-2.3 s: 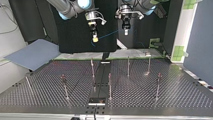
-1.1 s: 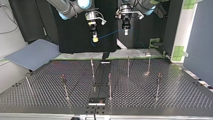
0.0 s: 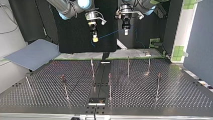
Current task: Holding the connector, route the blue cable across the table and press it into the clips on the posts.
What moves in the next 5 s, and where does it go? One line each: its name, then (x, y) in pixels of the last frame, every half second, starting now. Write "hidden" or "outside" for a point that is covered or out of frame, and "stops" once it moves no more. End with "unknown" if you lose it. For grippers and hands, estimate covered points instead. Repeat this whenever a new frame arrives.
thin blue cable: (121, 33) (121, 33) (121, 33) (122, 33) (122, 33) (122, 33) (124, 33) (125, 32) (126, 33) (127, 34) (131, 37)
robot's left gripper: (126, 34) (126, 34) (126, 34) (126, 34) (126, 34) (126, 34) (126, 34) (126, 35) (132, 36) (132, 37) (138, 42)
robot's right gripper: (96, 40) (96, 40) (96, 40) (96, 40) (96, 40) (96, 40) (99, 36) (100, 36) (100, 36) (101, 36) (107, 42)

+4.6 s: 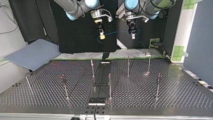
thin blue cable: (127, 34) (131, 38) (136, 41) (139, 42) (142, 44) (145, 49) (148, 54) (151, 59) (152, 63) (154, 67) (156, 71)
robot's left gripper: (133, 38) (140, 42) (149, 45) (151, 46) (153, 50) (159, 53) (164, 61) (170, 70) (169, 74) (168, 78) (171, 81)
robot's right gripper: (102, 37) (108, 43) (113, 48) (117, 51) (119, 55) (121, 59) (121, 63) (125, 65) (126, 74) (128, 81) (131, 88)

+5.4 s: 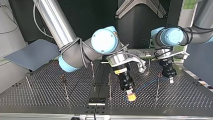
thin blue cable: (157, 74) (159, 70) (157, 67) (155, 67) (156, 72) (156, 74) (156, 77) (156, 75) (156, 74) stops
robot's left gripper: (172, 82) (174, 79) (172, 76) (174, 79) (176, 83) (176, 87) (178, 90) (178, 85) (177, 78) (165, 67) (159, 69)
robot's right gripper: (132, 94) (139, 91) (139, 82) (133, 79) (128, 82) (126, 84) (123, 85) (125, 84) (125, 83) (128, 81) (128, 81)

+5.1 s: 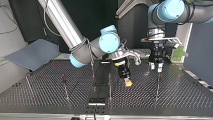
thin blue cable: (156, 72) (156, 73) (156, 73) (156, 73) (156, 73) (155, 71) (154, 67) (150, 64) (146, 62) (143, 61) (142, 62)
robot's left gripper: (156, 69) (150, 70) (148, 77) (145, 81) (147, 80) (149, 74) (150, 66) (144, 55) (137, 57) (135, 60) (136, 62)
robot's right gripper: (128, 81) (128, 81) (128, 81) (128, 81) (128, 81) (129, 77) (127, 71) (122, 65) (120, 58) (116, 55) (113, 59)

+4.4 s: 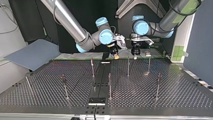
thin blue cable: (143, 61) (142, 62) (142, 63) (141, 64) (141, 64) (140, 65) (139, 65) stops
robot's left gripper: (135, 59) (136, 62) (136, 66) (138, 66) (139, 63) (136, 57) (130, 55) (122, 54) (120, 58) (119, 63) (118, 63)
robot's right gripper: (116, 55) (113, 58) (111, 61) (110, 62) (108, 63) (107, 64) stops

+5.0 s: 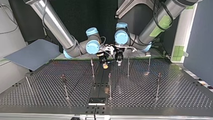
thin blue cable: (138, 65) (138, 65) (138, 65) (139, 64) (140, 62) (141, 64) (140, 68) (140, 71) (138, 72) (137, 75) (135, 77)
robot's left gripper: (118, 63) (117, 64) (118, 64) (120, 64) (124, 65) (128, 68) (128, 75) (126, 78) (126, 79) (122, 84) (123, 89)
robot's right gripper: (106, 64) (106, 64) (106, 64) (106, 65) (105, 69) (102, 71) (100, 72) (98, 74) (96, 77) (91, 80) (87, 82)

